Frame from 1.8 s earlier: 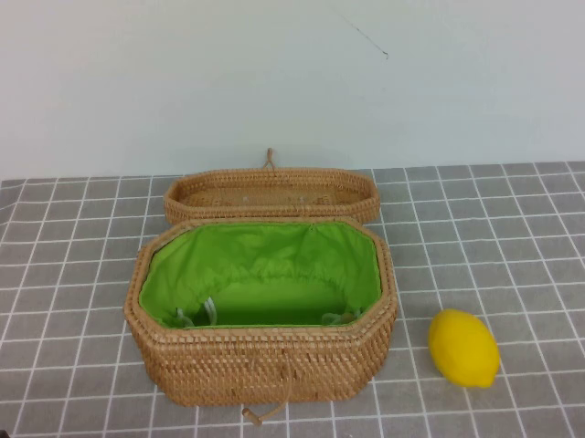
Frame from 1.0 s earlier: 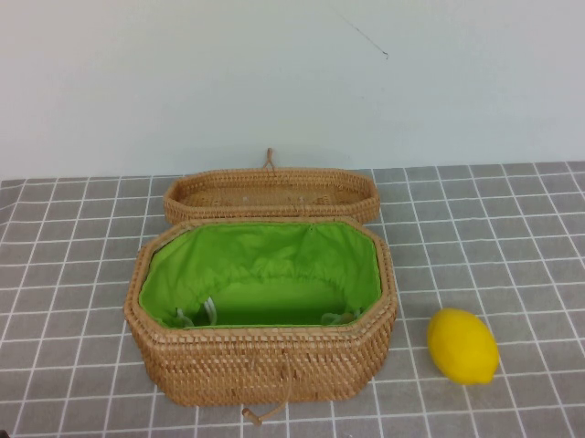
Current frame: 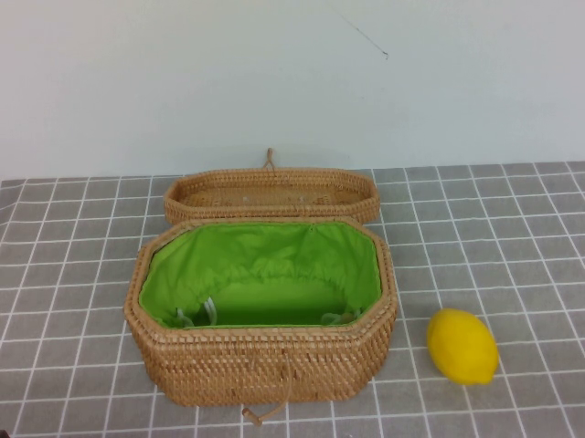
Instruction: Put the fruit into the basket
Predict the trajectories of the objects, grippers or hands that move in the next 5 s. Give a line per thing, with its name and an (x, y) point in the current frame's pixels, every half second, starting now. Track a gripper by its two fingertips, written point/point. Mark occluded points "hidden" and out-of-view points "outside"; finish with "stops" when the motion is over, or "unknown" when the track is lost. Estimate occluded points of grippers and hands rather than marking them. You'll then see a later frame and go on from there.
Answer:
yellow lemon: (463, 346) (463, 346) (463, 346) (463, 346) (463, 346) (463, 346) (463, 346) (463, 346) (463, 346) (464, 349) (473, 263)
black robot gripper: outside outside outside outside outside outside outside outside (460, 330)/(490, 308) (431, 358)/(492, 337) (441, 272)/(499, 249)

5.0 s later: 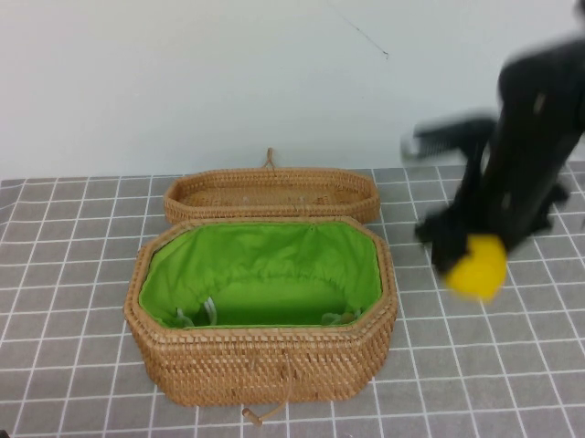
yellow lemon: (473, 263) (300, 237) (298, 277) (295, 308) (291, 306) (287, 306) (291, 305) (296, 304) stops
black robot gripper: (441, 272)/(499, 249) (276, 251)/(324, 225) (284, 234)/(298, 211) (290, 220)/(278, 199) outside outside outside outside outside outside outside

